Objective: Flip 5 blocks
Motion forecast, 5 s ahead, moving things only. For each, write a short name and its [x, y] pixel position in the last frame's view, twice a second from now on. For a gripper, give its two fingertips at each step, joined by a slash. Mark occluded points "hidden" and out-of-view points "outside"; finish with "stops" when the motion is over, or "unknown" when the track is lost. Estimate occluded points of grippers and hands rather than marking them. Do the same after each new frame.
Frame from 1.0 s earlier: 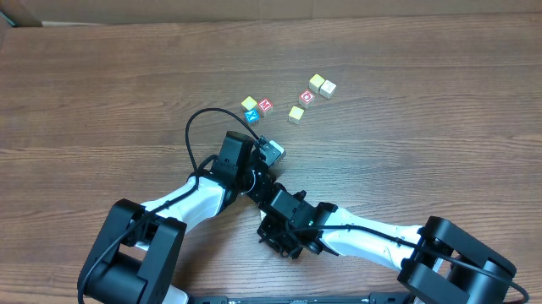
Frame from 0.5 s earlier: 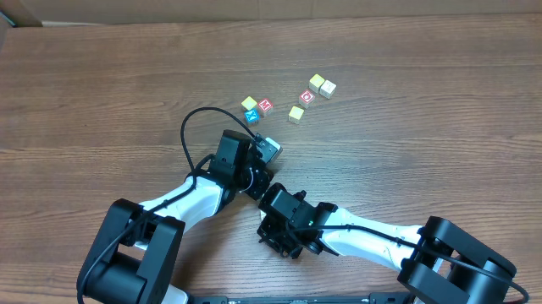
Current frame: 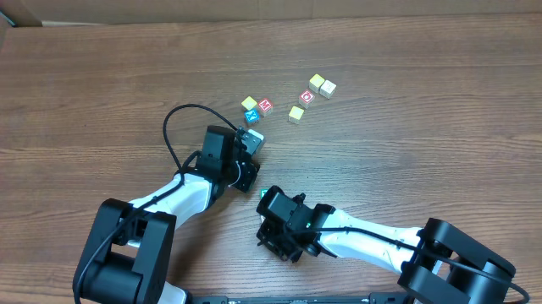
robot's left gripper: [255, 165]/[255, 165] [249, 165]/[249, 165] [215, 139]/[215, 139] [195, 124]/[195, 124] [167, 189]/[176, 193] [149, 210]/[199, 227] stops
robot's right gripper: [267, 244]/[267, 244] [274, 268]/[274, 268] [318, 227]/[318, 227] [374, 162]/[385, 178] [383, 134]/[417, 161] [386, 135]/[421, 161] [386, 135]/[422, 161] [387, 135]/[422, 161] [389, 131]/[424, 157] [415, 91]/[456, 108] [400, 160]/[433, 163]

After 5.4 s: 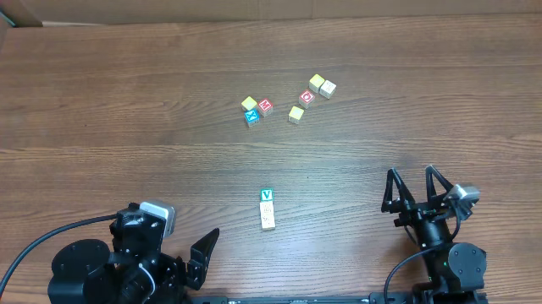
robot's left gripper: [147, 210]/[197, 226] [147, 210]/[197, 226] [147, 210]/[197, 226] [147, 210]/[197, 226] [127, 175]/[184, 192] [157, 166]/[207, 182] [158, 169]/[206, 180] [162, 175]/[207, 185] stops

